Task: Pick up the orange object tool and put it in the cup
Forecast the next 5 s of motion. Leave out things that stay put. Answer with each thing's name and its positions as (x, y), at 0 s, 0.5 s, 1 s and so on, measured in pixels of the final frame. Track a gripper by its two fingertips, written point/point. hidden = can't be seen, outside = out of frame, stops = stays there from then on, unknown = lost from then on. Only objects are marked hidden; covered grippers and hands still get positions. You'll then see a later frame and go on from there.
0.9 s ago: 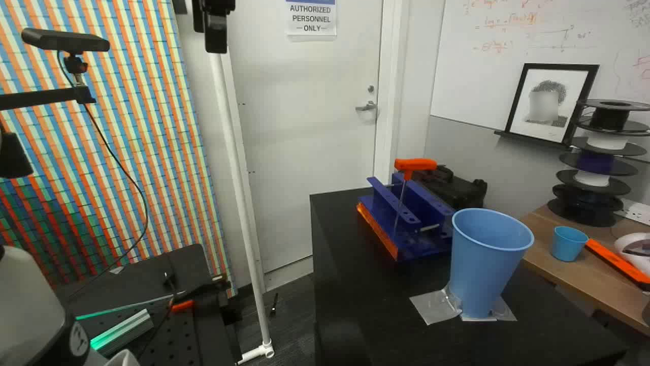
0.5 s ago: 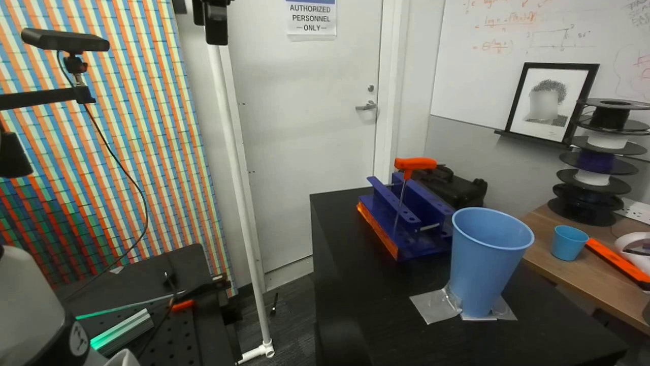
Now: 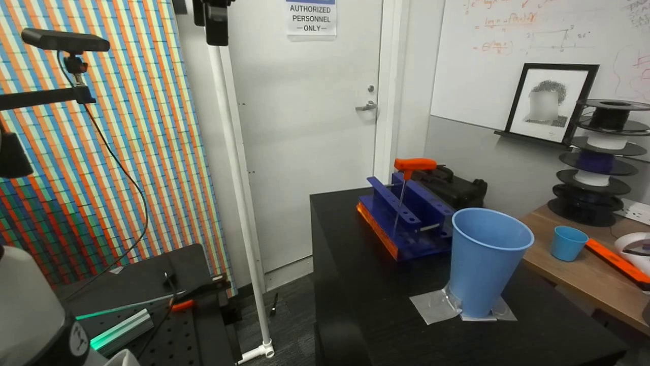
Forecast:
gripper: (218, 45)/(205, 28) (226, 47)/(212, 30) (319, 53)/(298, 36) (384, 119)/(361, 98) (421, 152)/(396, 131) (416, 167)/(394, 148) (397, 188)/(389, 181) (400, 183)/(397, 181) (397, 151)/(394, 150) (414, 129)/(390, 125) (429, 145)/(382, 137)

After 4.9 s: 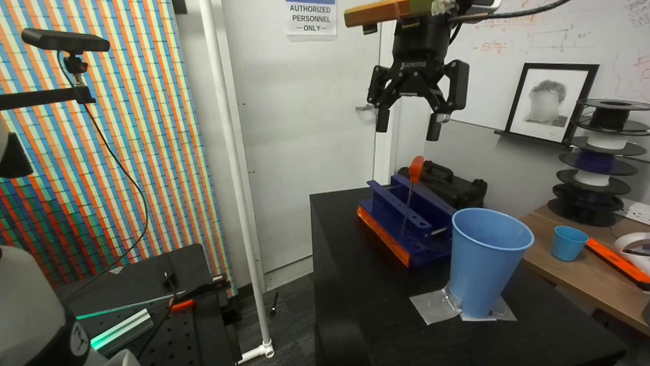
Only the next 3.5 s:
orange T-handle hex key: (412, 186) (412, 186) (416, 185) (420, 188) (437, 157) (454, 123) (471, 89) (471, 162)
gripper: (429, 140)/(382, 133) (444, 172)/(395, 161) (437, 187)/(409, 180) (426, 187)/(416, 185) (428, 160)/(418, 158) (430, 94)/(418, 94) (482, 79)/(466, 80) (485, 154)/(471, 151)

